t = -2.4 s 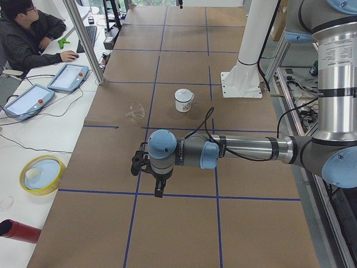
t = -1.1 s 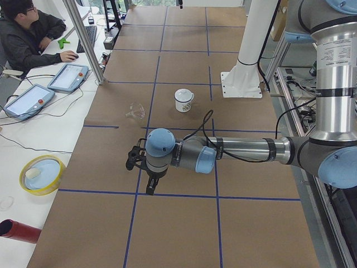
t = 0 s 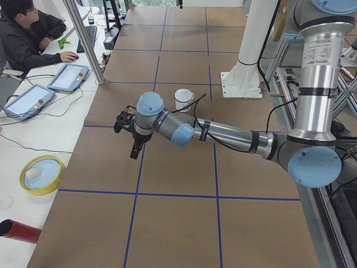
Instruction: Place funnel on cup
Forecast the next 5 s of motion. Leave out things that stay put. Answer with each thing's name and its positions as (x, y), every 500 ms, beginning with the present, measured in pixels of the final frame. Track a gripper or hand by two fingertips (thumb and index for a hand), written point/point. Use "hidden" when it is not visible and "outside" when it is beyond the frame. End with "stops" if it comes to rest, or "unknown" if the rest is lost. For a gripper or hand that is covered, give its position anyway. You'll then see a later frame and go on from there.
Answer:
white round lid: (184, 94) (184, 94) (184, 94) (184, 94) (184, 94) (184, 94) (184, 94) (184, 94) (182, 92) (181, 91) (189, 102)
human hand on the left: (40, 47)/(41, 51) (40, 47)/(41, 51) (40, 47)/(41, 51) (40, 47)/(41, 51) (40, 47)/(41, 51) (40, 47)/(41, 51) (40, 47)/(41, 51) (40, 47)/(41, 51) (40, 47)/(41, 51) (40, 46)/(41, 49) (37, 31)/(37, 28)
robot's left gripper: (136, 154)/(142, 137) (149, 115)/(149, 102) (167, 96)/(166, 85) (179, 97)/(177, 88) (185, 94)/(183, 86) (185, 94)/(183, 87) (184, 95)/(183, 88) (184, 95)/(182, 88) (184, 93)/(183, 89) (181, 90)/(180, 86) (188, 101)/(187, 97)

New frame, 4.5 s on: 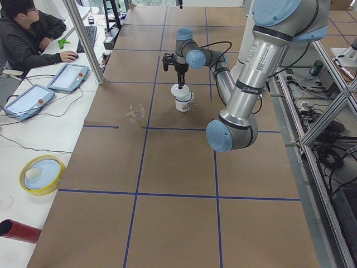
white round lid: (180, 90) (189, 101) (195, 110) (194, 114) (194, 118) stops
human hand on the left: (40, 47)/(41, 51) (38, 32)/(37, 29) (35, 21)/(34, 14) (34, 20)/(31, 15) (33, 20)/(29, 17) (32, 20)/(28, 18) (32, 20)/(28, 18) (32, 21)/(29, 18) outside outside outside
robot's left gripper: (181, 89)/(180, 85) (187, 100)/(186, 96) (196, 110)/(196, 106) (195, 118)/(195, 114) (194, 119)/(194, 114) (192, 119)/(191, 108) (169, 106)/(164, 94) (150, 98)/(140, 88) (138, 107)/(128, 98) (136, 111)/(127, 103) (134, 108)/(129, 104)

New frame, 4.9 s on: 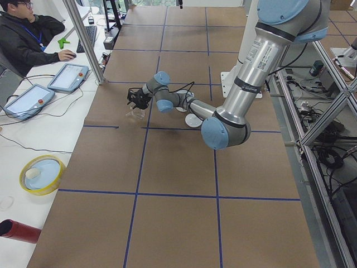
clear funnel: (136, 112) (142, 100) (147, 88) (154, 77) (169, 78) (184, 79) (184, 83) (182, 88) (182, 92) stops
robot's left gripper: (134, 109)/(128, 104) (132, 101)/(131, 101) (133, 77)/(133, 76) (151, 69)/(150, 68) (174, 70)/(174, 70) (183, 74)/(183, 74) (181, 79)/(181, 79) (179, 84)/(179, 84) (181, 88)/(180, 88) stops

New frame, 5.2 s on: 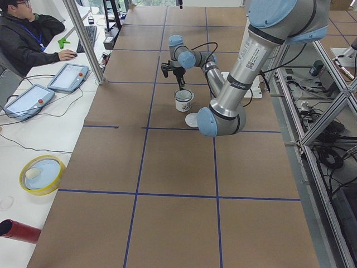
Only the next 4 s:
robot's left gripper: (182, 91)/(181, 89) (180, 93)/(177, 85) (162, 108)/(163, 97) (149, 154)/(157, 140) (162, 210)/(167, 188) (161, 207)/(167, 185) (161, 205)/(167, 183) (161, 203)/(167, 182) (159, 200)/(166, 179)

